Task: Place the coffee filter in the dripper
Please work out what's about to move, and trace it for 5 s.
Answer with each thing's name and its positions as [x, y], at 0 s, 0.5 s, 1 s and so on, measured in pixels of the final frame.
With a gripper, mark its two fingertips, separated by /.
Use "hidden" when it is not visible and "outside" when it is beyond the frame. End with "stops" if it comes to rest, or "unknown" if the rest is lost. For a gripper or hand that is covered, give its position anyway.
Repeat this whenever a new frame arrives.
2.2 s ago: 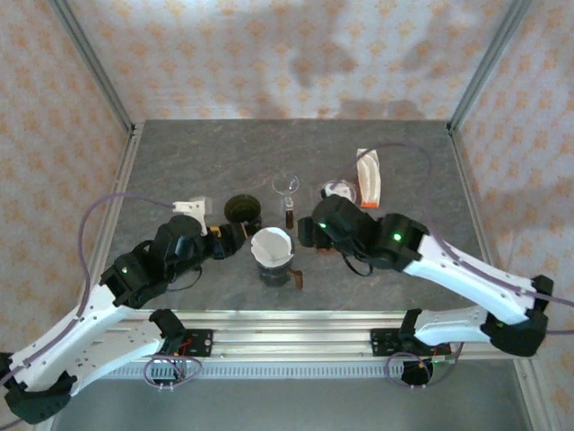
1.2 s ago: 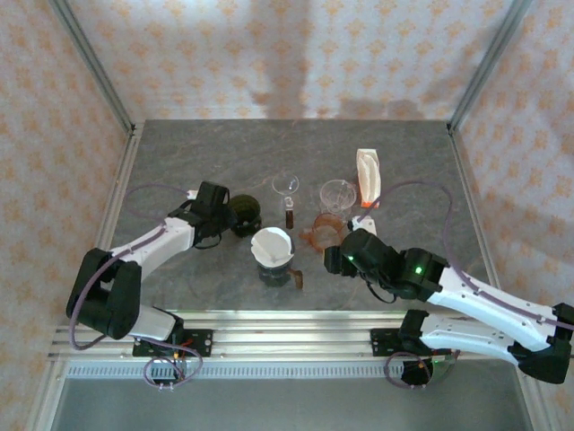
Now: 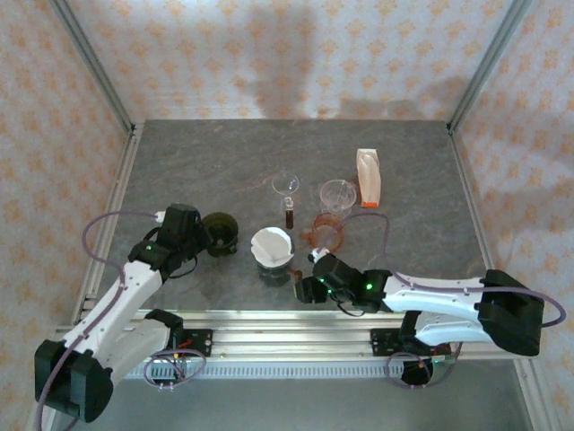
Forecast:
green glass dripper: [220, 233] [215, 241] [211, 250] [207, 257] [205, 260] [206, 262] [213, 263] [234, 263] [237, 260] [240, 257] [241, 255]
dark carafe with lined dripper: [274, 258] [265, 247] [256, 236] [245, 223] [230, 203] [222, 187] stops
amber glass server: [326, 233] [326, 233] [326, 233] [326, 233] [326, 233] [326, 233] [326, 233] [325, 234] [321, 238] [317, 241] [312, 247]
robot's left gripper: [203, 234]/[203, 234] [196, 248]/[197, 247] [192, 255]/[192, 255] [189, 259]/[190, 259] [188, 262]/[189, 261] [188, 264]/[188, 264] [193, 264]/[194, 264] [219, 261]/[220, 261] [224, 256]/[225, 256] stops
robot's right gripper: [298, 288]/[313, 283] [291, 284]/[303, 280] [281, 273]/[291, 270] [266, 251]/[277, 249] [249, 231]/[259, 230] [238, 218]/[249, 217] [254, 238]/[268, 236] [297, 216]/[314, 216] [312, 219]/[326, 218] [316, 223]/[318, 222] [294, 253]/[294, 253]

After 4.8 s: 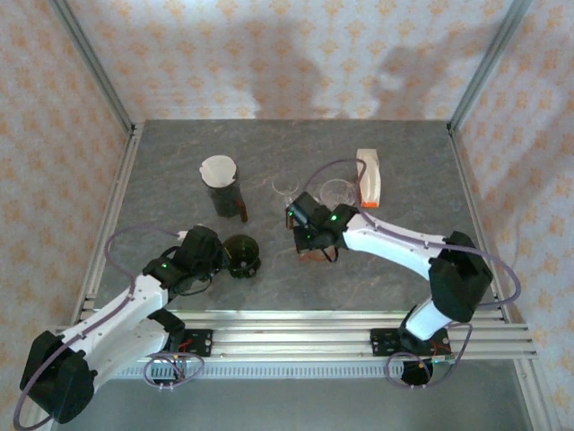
green glass dripper: [241, 255] [240, 256] [238, 256] [237, 257] [260, 248] [276, 246] [285, 248] [294, 251] stops
amber glass server: [315, 243] [308, 252] [300, 261] [293, 269] stops
robot's left gripper: [225, 256]/[225, 255] [223, 257]/[223, 257] [222, 257]/[222, 257] [221, 257]/[222, 256] [236, 233]/[237, 233] [270, 242]/[271, 242] [279, 244]/[279, 244] [278, 244]/[279, 244] [273, 245]/[282, 244] [259, 236]/[274, 233] [239, 259]/[249, 255]
robot's right gripper: [307, 238]/[307, 238] [286, 268]/[286, 268] [273, 272]/[284, 265] [298, 239]/[317, 234] [334, 237]/[354, 237] [343, 241]/[363, 241] stops

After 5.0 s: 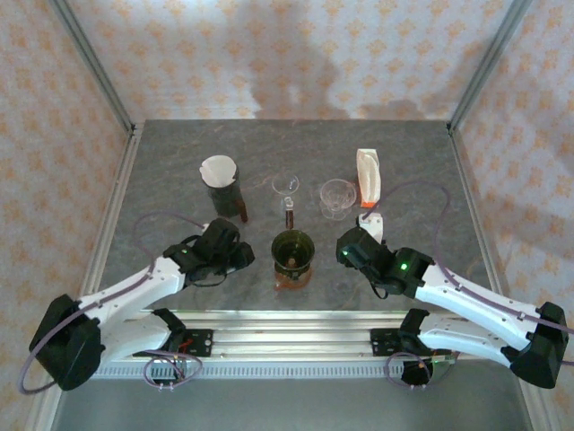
white paper coffee filter: [368, 177] [368, 177] [368, 177] [368, 177] [368, 177] [368, 177] [368, 177] [368, 176] [369, 174] [367, 178] [340, 214]
robot's left gripper: [239, 259]/[250, 255] [258, 256]/[267, 253] [263, 258]/[272, 254] [244, 257]/[263, 249] [224, 249]/[252, 239] stops
robot's right gripper: [345, 243]/[367, 243] [345, 243]/[367, 243] [345, 242]/[367, 244] [339, 245]/[360, 246] [369, 187]/[386, 194] [371, 165]/[378, 167] [368, 161]/[375, 163] [370, 163]/[373, 164] [374, 160]/[374, 160] [389, 155]/[389, 155] [341, 209]/[341, 209]

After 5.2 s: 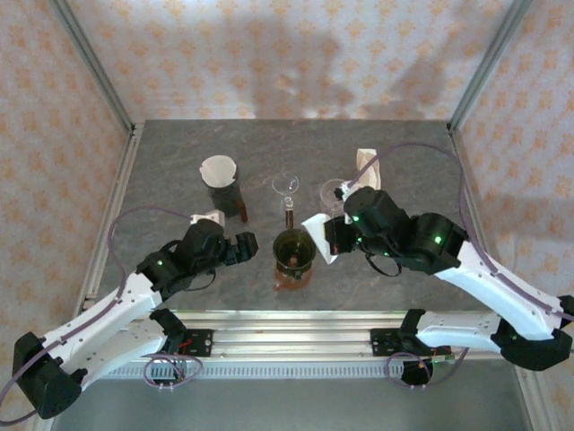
white paper coffee filter: [321, 237] [307, 250] [296, 249] stops
robot's left gripper: [224, 248]/[253, 241] [230, 247]/[258, 240] [236, 248]/[264, 243] [238, 249]/[264, 244] [258, 238]/[281, 239] [263, 244]/[279, 245] [262, 245]/[277, 246] stops
robot's right gripper: [328, 227]/[328, 227] [307, 236]/[307, 236] [290, 240]/[290, 240] [279, 242]/[297, 237] [308, 235]/[329, 231] [311, 235]/[331, 231] [306, 236]/[312, 234] [307, 235]/[307, 235] [307, 235]/[307, 235] [307, 236]/[307, 236] [306, 232]/[314, 229]

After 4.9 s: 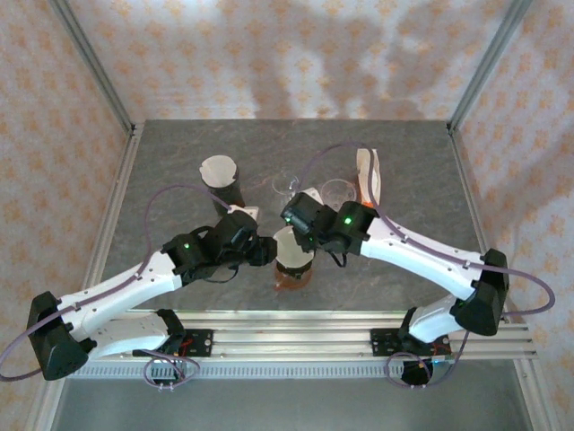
robot's right gripper: [305, 233]/[314, 229] [309, 237]/[313, 235] [300, 241]/[320, 234] [295, 246]/[316, 239] [293, 252]/[313, 245] [295, 244]/[317, 238] [301, 243]/[324, 237] [297, 242]/[320, 236] [296, 241]/[310, 236] [301, 242]/[304, 241] [308, 237]/[308, 237]

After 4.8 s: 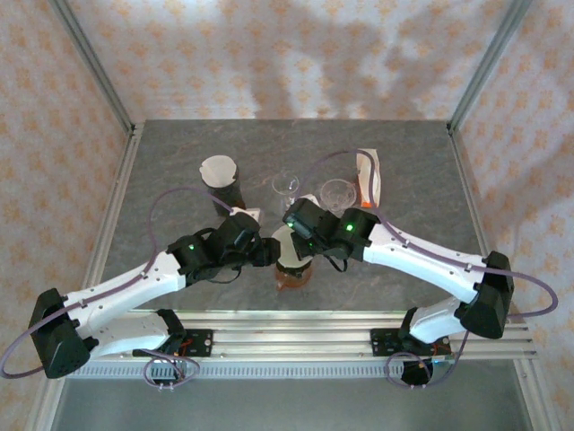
robot's left gripper: [262, 248]/[277, 248] [261, 248]/[277, 248] [261, 248]/[277, 248] [261, 247]/[277, 247] [261, 248]/[280, 248] [261, 248]/[280, 248] [261, 248]/[280, 247] [259, 248]/[284, 247] [257, 241]/[282, 239] [215, 253]/[243, 247] [212, 259]/[241, 251]
robot's right gripper: [305, 237]/[305, 237] [301, 238]/[317, 232] [306, 240]/[322, 235] [309, 239]/[325, 234] [304, 241]/[323, 236] [309, 239]/[320, 237] [312, 238]/[313, 238] [305, 237]/[324, 233] [313, 232]/[336, 228] [328, 280]/[344, 277] [315, 287]/[322, 287]

